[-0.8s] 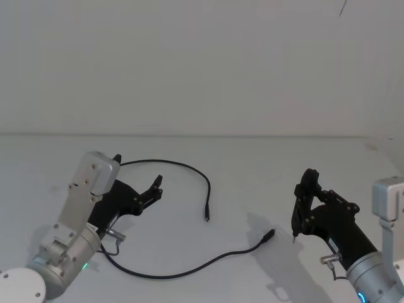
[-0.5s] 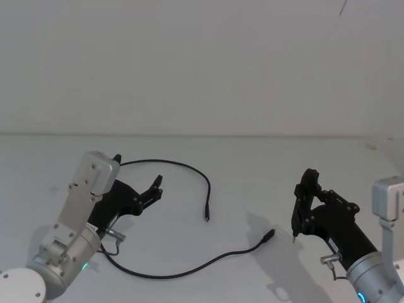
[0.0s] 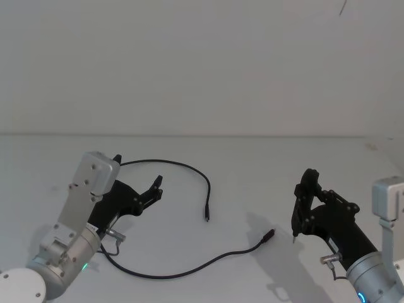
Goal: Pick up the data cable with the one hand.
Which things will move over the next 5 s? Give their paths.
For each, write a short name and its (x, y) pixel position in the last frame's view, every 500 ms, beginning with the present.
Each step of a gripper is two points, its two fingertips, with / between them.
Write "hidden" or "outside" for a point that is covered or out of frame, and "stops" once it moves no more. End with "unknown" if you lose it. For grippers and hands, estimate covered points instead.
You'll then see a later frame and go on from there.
robot's left gripper: (121, 154)/(161, 176) (121, 154)/(161, 176) (131, 154)/(169, 178) (155, 158)/(189, 187) (190, 176)/(219, 208) (209, 197)/(236, 229) (214, 207)/(240, 238) (218, 218)/(244, 248) (221, 225)/(245, 254) (227, 234)/(240, 250) (231, 241)/(233, 244)

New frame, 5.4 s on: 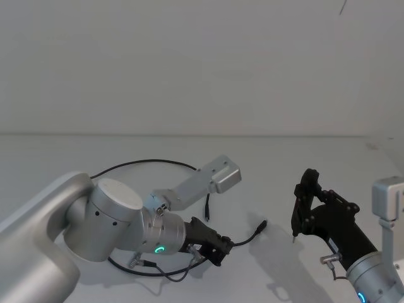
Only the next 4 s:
black data cable: (165, 217) (167, 214) (169, 209) (170, 207) (171, 207) stops
black electric screwdriver: (304, 201) (308, 190) (316, 169) (323, 153) (325, 144) stops
robot's left gripper: (231, 242)/(233, 243) (233, 234)/(235, 236) (238, 215)/(239, 217) (236, 213)/(237, 215) (237, 211)/(239, 213) stops
robot's right gripper: (300, 184)/(312, 181) (303, 175)/(315, 172) (313, 152)/(326, 149) (325, 133)/(338, 130) (326, 125)/(338, 124) (323, 126)/(335, 126) stops

